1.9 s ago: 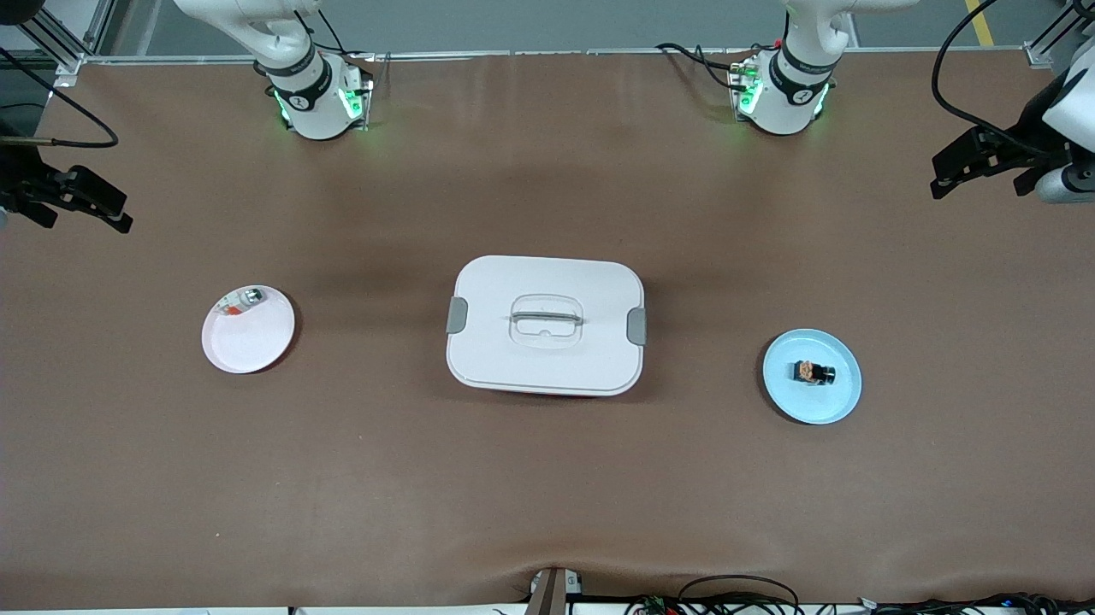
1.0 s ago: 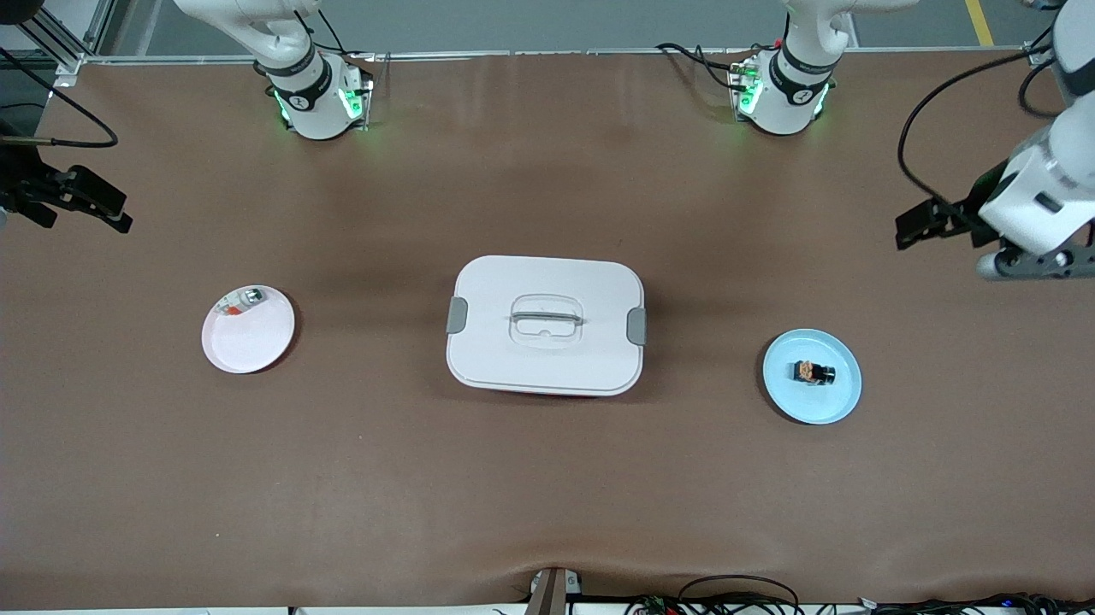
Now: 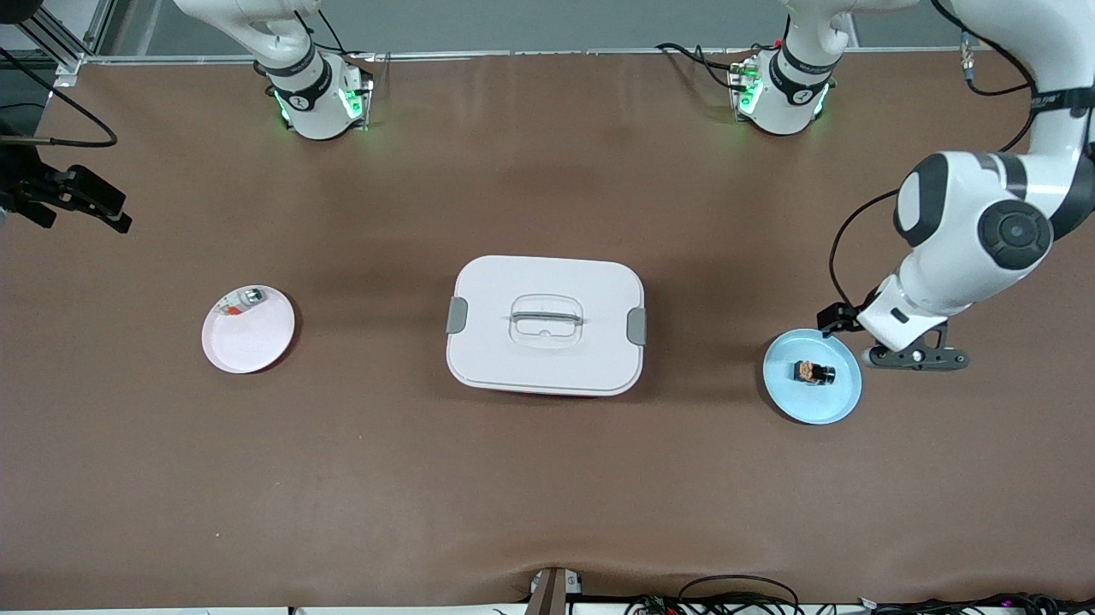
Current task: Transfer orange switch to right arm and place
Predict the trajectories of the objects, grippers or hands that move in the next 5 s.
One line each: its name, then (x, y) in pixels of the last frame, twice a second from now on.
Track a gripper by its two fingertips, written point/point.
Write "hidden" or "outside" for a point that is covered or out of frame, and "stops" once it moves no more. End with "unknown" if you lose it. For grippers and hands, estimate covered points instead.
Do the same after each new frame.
orange and black switch: (814, 372) (814, 372) (814, 372) (814, 372) (814, 372) (814, 372) (814, 372) (817, 371) (822, 366) (810, 352) (751, 336)
robot's left gripper: (826, 333)/(881, 335) (808, 352)/(858, 359) (803, 361)/(851, 370) (798, 367)/(845, 376) (795, 367)/(841, 375) (791, 366)/(836, 375) (792, 368)/(833, 376) (796, 371)/(831, 378) (809, 371)/(845, 378) (798, 356)/(836, 359) (739, 342)/(776, 335)
robot's right gripper: (56, 222)/(126, 227) (56, 222)/(126, 227) (56, 222)/(126, 227) (56, 223)/(126, 227) (57, 223)/(126, 227) (57, 223)/(127, 227) (58, 223)/(128, 227) (69, 217)/(139, 220) (106, 190)/(180, 186) (202, 173)/(267, 157) (322, 181)/(375, 166)

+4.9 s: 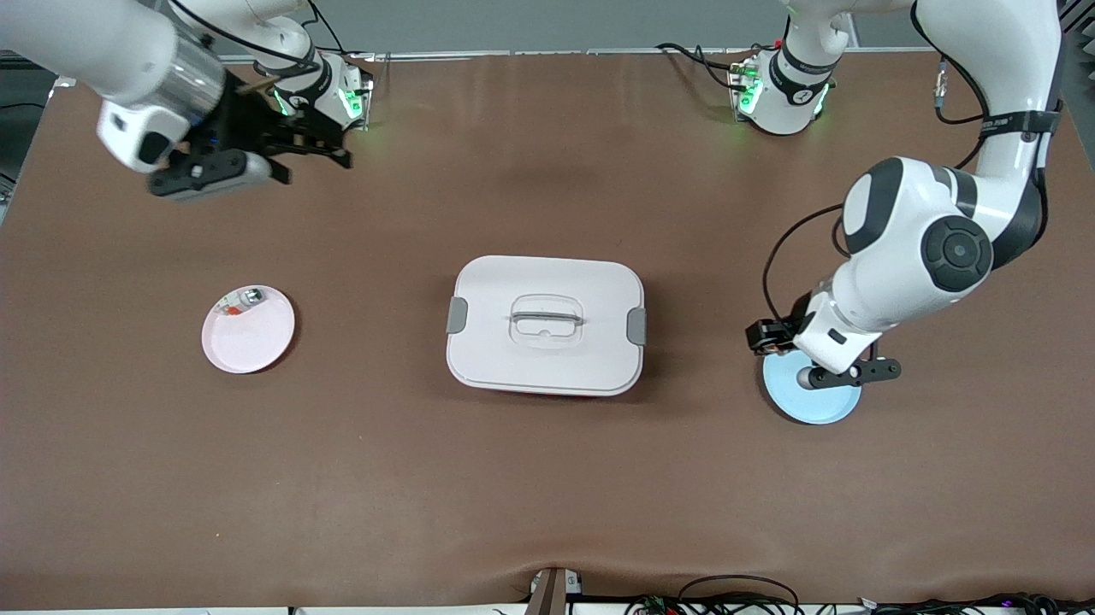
orange and black switch: (770, 340) (686, 324) (605, 310) (565, 292) (539, 276) (526, 265) (518, 257) stops
robot's left gripper: (756, 344)/(795, 340) (673, 328)/(706, 310) (589, 313)/(614, 283) (549, 291)/(569, 256) (529, 277)/(549, 242) (517, 266)/(538, 232) (508, 258)/(528, 223) stops
robot's right gripper: (288, 176)/(345, 162) (382, 186)/(424, 174) (435, 182)/(467, 177) (446, 191)/(474, 189) (475, 206)/(505, 206) (492, 219)/(524, 218) (506, 224)/(538, 224) (507, 227)/(540, 228) (512, 233)/(545, 234) (528, 237)/(542, 237) (528, 237)/(542, 237)

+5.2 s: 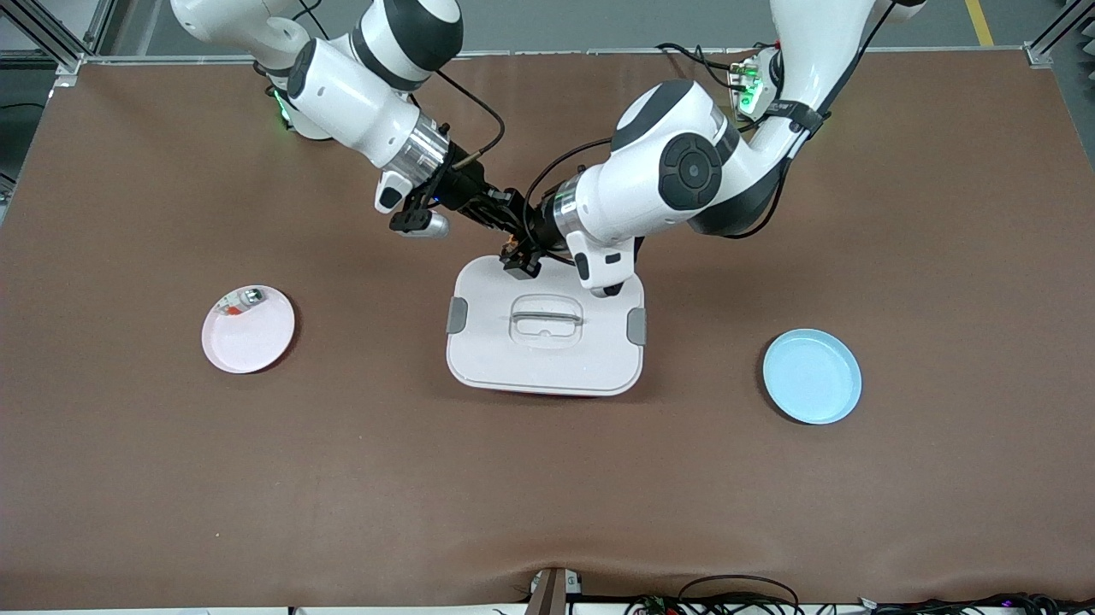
orange and black switch: (515, 253) (515, 252) (515, 250) (502, 246) (450, 249) (350, 259) (296, 265) (255, 274) (221, 285) (216, 298) (230, 309)
robot's left gripper: (505, 259)/(525, 223) (504, 267)/(529, 218) (538, 292)/(560, 239) (609, 309)/(636, 259) (704, 317)/(747, 278) (799, 318)/(856, 286) (885, 295)/(951, 270) (915, 261)/(990, 244) (930, 231)/(1006, 220) (920, 226)/(994, 218) (919, 229)/(994, 221)
robot's right gripper: (528, 237)/(542, 237) (528, 238)/(542, 238) (529, 234)/(543, 234) (518, 229)/(534, 228) (454, 227)/(473, 222) (341, 246)/(362, 233) (274, 262)/(294, 244) (216, 273)/(232, 253) (194, 298)/(205, 279) (194, 310)/(203, 291) (212, 319)/(220, 301)

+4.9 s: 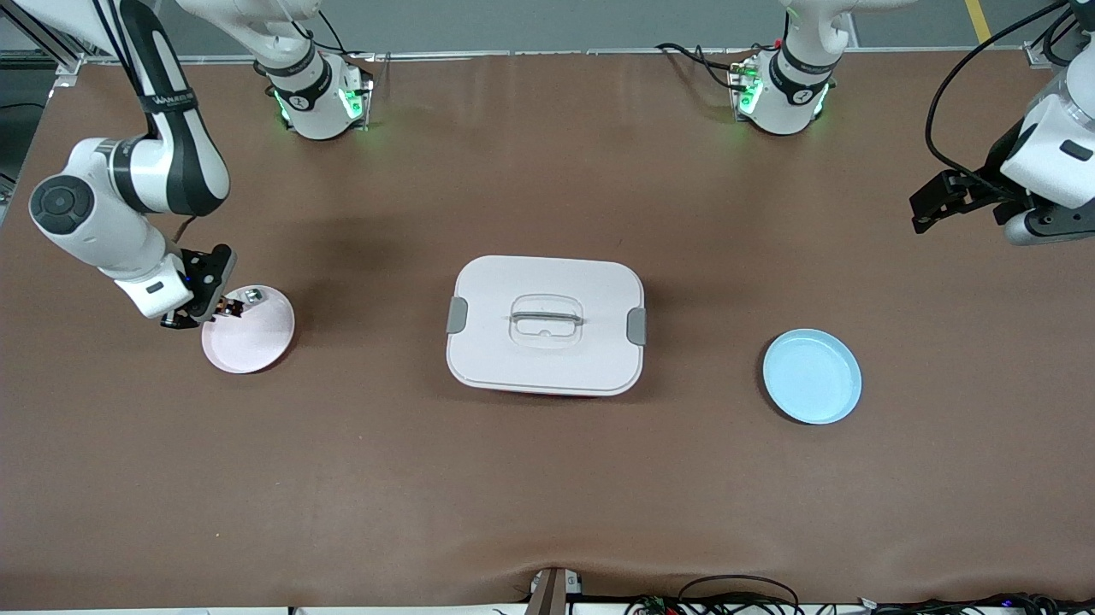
orange and black switch: (228, 307) (237, 316) (243, 322) (248, 327) stops
robot's right gripper: (209, 318)/(217, 300) (218, 327)/(225, 309) (227, 332)/(233, 315) (233, 336)/(239, 319) (235, 341)/(240, 324) (238, 344)/(244, 327) (237, 347)/(244, 325) (226, 359)/(240, 317) (214, 351)/(237, 311) (199, 327)/(237, 297) (195, 309)/(243, 297)

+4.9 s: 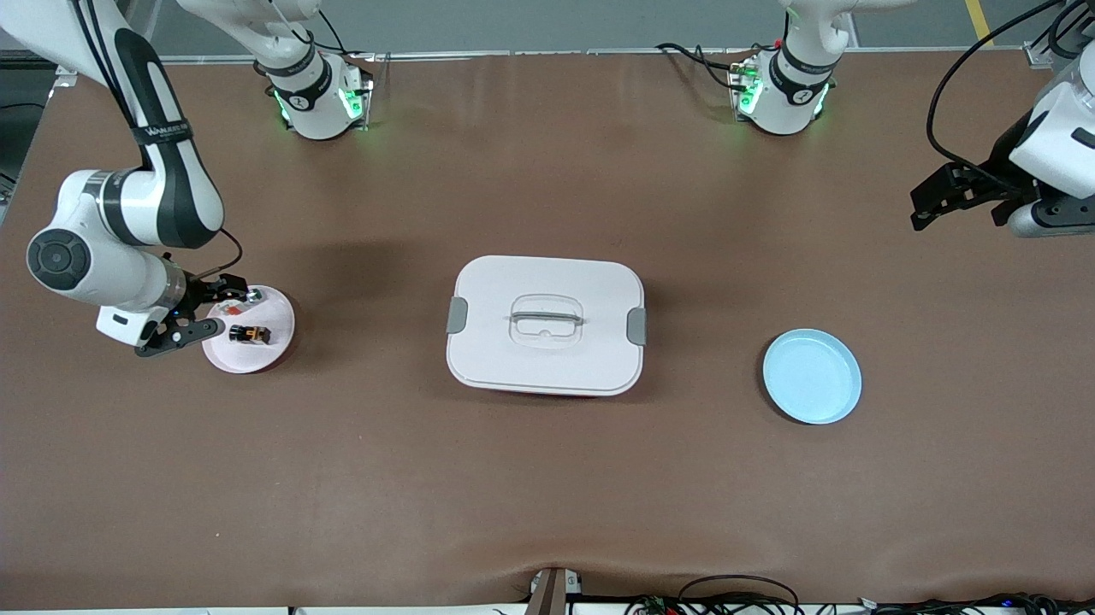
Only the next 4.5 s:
robot's right gripper: (193, 313)/(240, 297) (197, 300)/(247, 294) (172, 276)/(226, 270) (158, 274)/(214, 268) (145, 269)/(204, 270) (106, 272)/(171, 273) (80, 272)/(147, 273) (55, 254)/(126, 256) (57, 213)/(127, 215) (54, 209)/(124, 213)

